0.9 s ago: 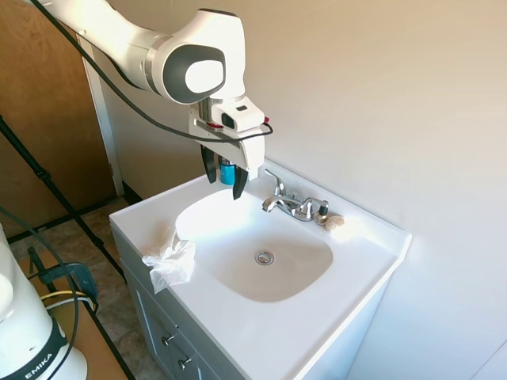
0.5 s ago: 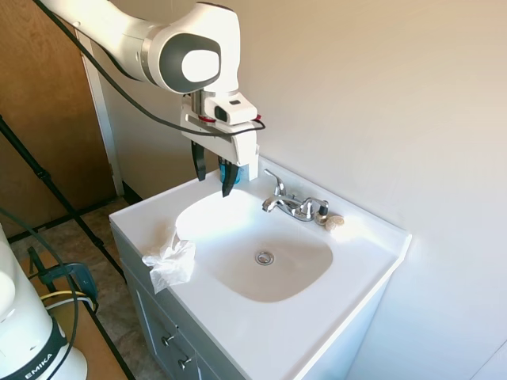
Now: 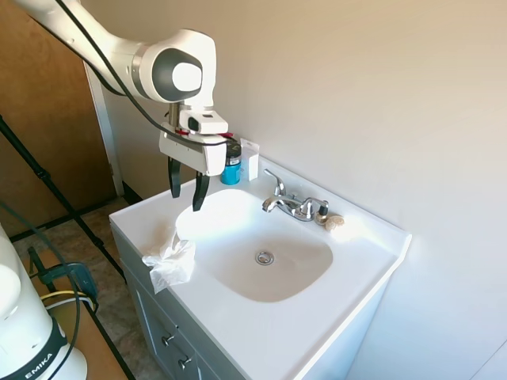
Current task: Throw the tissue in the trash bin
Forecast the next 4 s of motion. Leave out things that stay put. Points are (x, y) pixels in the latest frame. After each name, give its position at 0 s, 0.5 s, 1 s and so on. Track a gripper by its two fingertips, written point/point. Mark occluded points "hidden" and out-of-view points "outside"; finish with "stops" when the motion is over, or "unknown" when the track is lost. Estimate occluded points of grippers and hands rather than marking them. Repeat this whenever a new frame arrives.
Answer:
crumpled white tissue: (170, 262) (170, 262) (170, 263) (172, 264) (177, 260) (182, 225) (173, 166) (158, 152) (158, 162)
gripper: (197, 207)/(178, 194) (191, 243)/(173, 231) (190, 264)/(172, 250) (191, 262)/(176, 251) (190, 260)/(183, 255) (192, 225)/(192, 225) (178, 156)/(178, 156) (164, 145)/(164, 145) (164, 155)/(164, 155)

